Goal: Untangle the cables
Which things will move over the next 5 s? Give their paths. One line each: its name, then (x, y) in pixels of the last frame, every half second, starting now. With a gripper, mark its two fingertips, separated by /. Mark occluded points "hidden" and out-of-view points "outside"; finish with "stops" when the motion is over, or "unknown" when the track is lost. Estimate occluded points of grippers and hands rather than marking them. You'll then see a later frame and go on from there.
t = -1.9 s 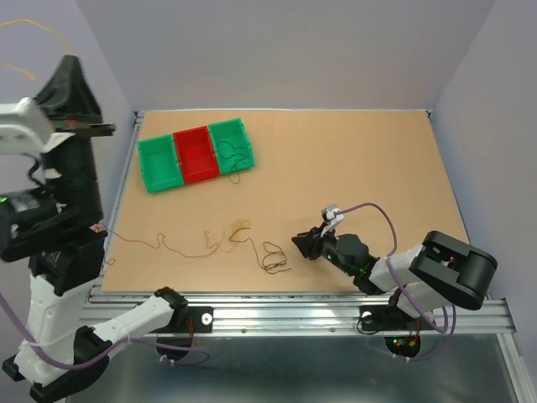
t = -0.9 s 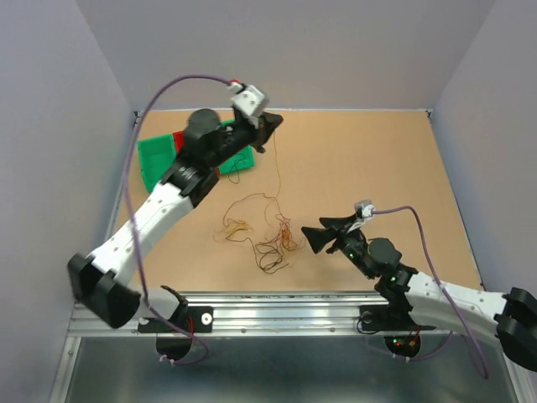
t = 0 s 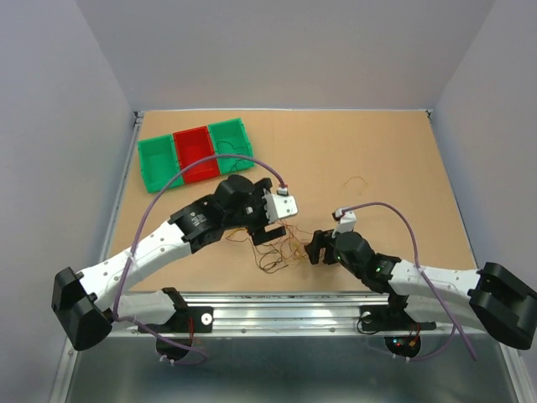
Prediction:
black cable: (263, 254) (274, 249) (277, 247) (272, 235) (273, 202) (265, 170) (238, 144) (236, 135) (232, 139) (232, 142) (232, 146)
tangled red and orange cables: (294, 242) (305, 227) (309, 222) (309, 224) (302, 227) (296, 229) stops
thin red cable: (253, 212) (266, 208) (271, 207) (278, 210) (278, 213) stops
bunched yellow cable: (237, 230) (251, 230) (258, 230) (260, 228) (267, 236) (272, 243) stops
robot's left gripper: (269, 199)/(277, 229) (255, 212)/(262, 240) (258, 214)/(261, 240) (262, 228)/(262, 228) (269, 170)/(269, 170) (254, 153)/(254, 153) (224, 128)/(224, 128) (218, 114)/(218, 114) (221, 121)/(221, 121) (229, 129)/(229, 129) (228, 149)/(228, 149)
robot's right gripper: (305, 246)/(325, 241) (320, 225)/(320, 225) (324, 221)/(324, 221) (325, 220)/(325, 220) (310, 230)/(322, 228) (301, 231)/(319, 224) (302, 230)/(320, 223) (304, 229)/(322, 222) (307, 233)/(325, 226) stops

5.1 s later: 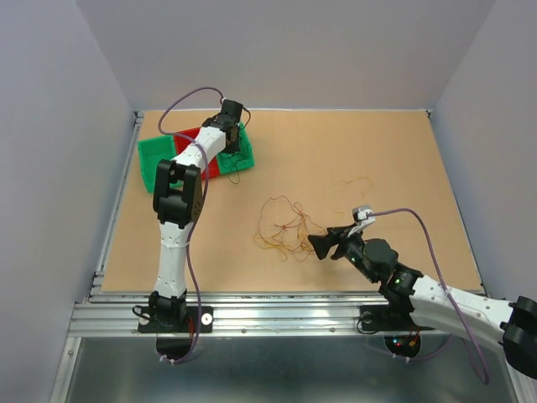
green and red three-compartment bin: (196, 156) (193, 156) (190, 155) (190, 154) (190, 154) (190, 155) (190, 156) (207, 157) (217, 158) stops
black cable: (232, 146) (229, 147) (227, 147) (227, 147) (227, 147) (227, 148) (227, 149) (244, 153) (255, 155) stops
black cable: (233, 161) (231, 163) (229, 165) (229, 165) (228, 163) (228, 159) (228, 155) (244, 159) (254, 161) stops
robot's left gripper: (228, 152)/(228, 152) (215, 138)/(235, 140) (209, 165)/(231, 174) (220, 159)/(236, 167) (230, 162)/(230, 162) (229, 149)/(229, 149) (225, 153)/(225, 153) (235, 156)/(235, 156) (241, 140)/(253, 146) (236, 148)/(260, 161) (250, 161)/(271, 180)
robot's right gripper: (308, 235)/(326, 228) (307, 237)/(324, 230) (306, 239)/(323, 232) (306, 239)/(322, 231) (307, 238)/(323, 230) (307, 239)/(323, 231) (307, 239)/(323, 231) (307, 239)/(323, 231) (307, 243)/(325, 237) (315, 225)/(335, 223) (330, 208)/(356, 214)

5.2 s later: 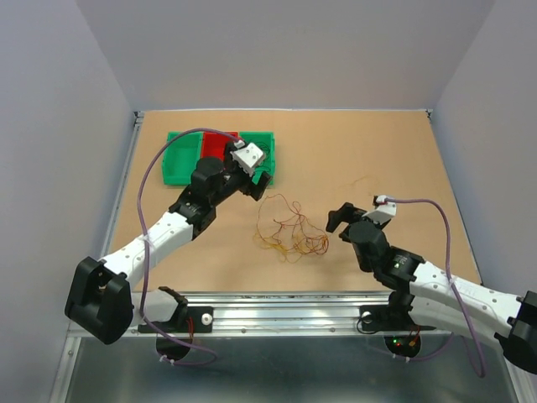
long yellow cable: (329, 217) (329, 217) (318, 210) (301, 188) (312, 178) (318, 193) (313, 197) (319, 197) (352, 198) (406, 197) (449, 196)
tangled red and orange cables: (305, 236) (305, 236) (305, 222) (298, 199) (314, 190) (316, 199) (314, 208) (319, 206) (326, 193) (310, 167) (295, 145)
thin red cable: (275, 214) (275, 214) (274, 218) (274, 222) (287, 217) (290, 226) (291, 234) (293, 235) (292, 233) (281, 222) (271, 211)
robot's left gripper: (250, 156)/(272, 176) (251, 160)/(272, 180) (259, 166)/(277, 190) (273, 156)/(291, 183) (289, 139)/(307, 166) (294, 157)/(308, 184) (306, 170)/(314, 195) (315, 189)/(315, 189) (316, 187)/(316, 187) (294, 162)/(294, 162) (251, 140)/(251, 140)
robot's right gripper: (331, 211)/(355, 219) (326, 223)/(336, 227) (316, 191)/(316, 191) (295, 159)/(295, 159) (312, 145)/(312, 145) (319, 164)/(319, 164) (311, 169)/(311, 169) (312, 170)/(312, 170) (366, 167)/(366, 167) (429, 171)/(429, 171) (479, 187)/(479, 187)

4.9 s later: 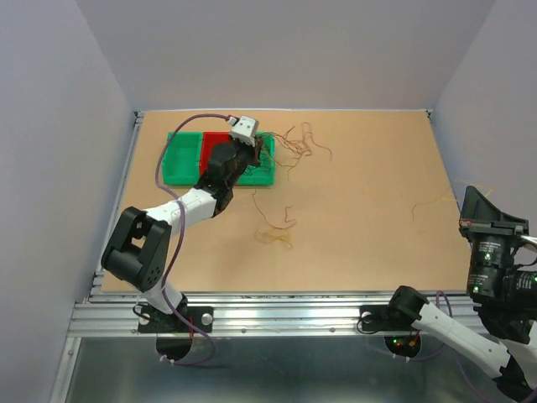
long yellow cable: (449, 196) (451, 196) (389, 180) (358, 176) (309, 190) (300, 186) (300, 188) (298, 195) (303, 190) (309, 186) (310, 185)
tangled red and orange cables: (297, 146) (289, 143) (326, 215) (322, 230) stops
thin red cable: (273, 213) (266, 202) (285, 212) (289, 200) stops
bunched yellow cable: (274, 238) (275, 226) stops
robot's left gripper: (263, 138)/(263, 138) (269, 140)/(269, 140) (316, 183)/(323, 203) (298, 171)/(310, 200) (303, 188)/(308, 221) (291, 169)/(304, 200) (287, 166)/(302, 196) (303, 186)/(309, 218) (309, 189)/(313, 221) (308, 174)/(319, 204) (311, 181)/(318, 196)
robot's right gripper: (470, 183)/(470, 183) (459, 179)/(459, 179) (403, 167)/(403, 167) (353, 165)/(353, 165) (316, 178)/(316, 178) (312, 182)/(312, 182) (312, 183)/(312, 183) (303, 188)/(303, 188) (306, 181)/(306, 181) (315, 173)/(315, 173) (315, 168)/(315, 168)

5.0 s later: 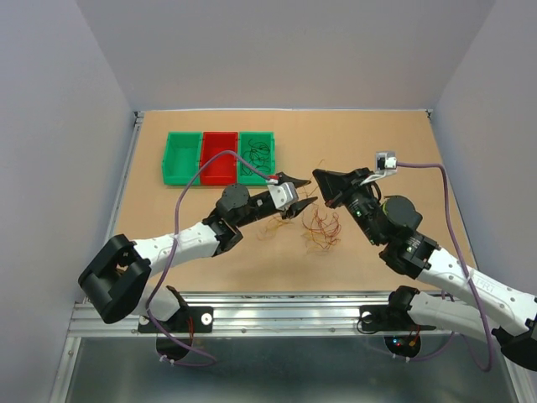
long yellow cable: (310, 185) (286, 168) (262, 151) (238, 134) (213, 143) (209, 143) (227, 145) (224, 154) (222, 154) (220, 157) (218, 161)
robot's left gripper: (311, 181)/(318, 196) (313, 189)/(313, 189) (298, 161)/(298, 161) (238, 125)/(238, 125) (213, 122)/(213, 122) (210, 125)/(210, 125) (232, 129)/(232, 129) (242, 146)/(242, 146) (230, 149)/(230, 149) (223, 157)/(223, 157) (223, 161)/(223, 161)
robot's right gripper: (315, 168)/(315, 168) (315, 169)/(317, 168) (328, 164)/(345, 166) (330, 163)/(349, 166) (328, 164)/(348, 167) (329, 164)/(349, 167) (330, 164)/(350, 167) (332, 164)/(351, 166) (334, 164)/(353, 166) (336, 163)/(355, 166) (332, 164)/(351, 166)

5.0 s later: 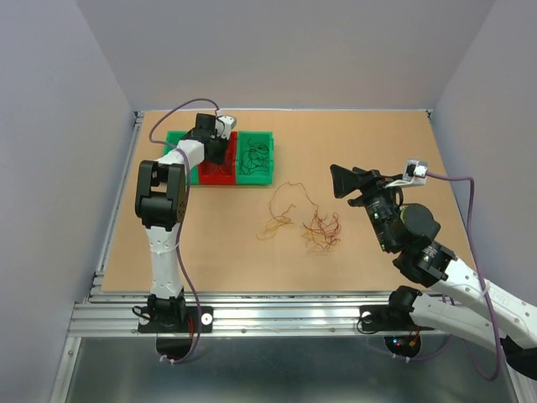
robot's left gripper: (223, 161)/(223, 161) (225, 165)/(225, 165) (227, 168)/(228, 168) (224, 168)/(226, 169) (214, 153)/(225, 160) (215, 150)/(224, 156) (223, 159)/(224, 159) (218, 162)/(224, 166) (195, 130)/(221, 142) (230, 124)/(254, 145) (261, 163)/(278, 184)
robot's right gripper: (332, 164)/(351, 166) (331, 164)/(350, 167) (331, 164)/(350, 167) (331, 164)/(350, 167) (330, 165)/(349, 167) (329, 165)/(349, 167) (328, 166)/(348, 168) (318, 166)/(342, 169) (293, 175)/(320, 174) (305, 201)/(325, 198) (321, 220)/(322, 220)

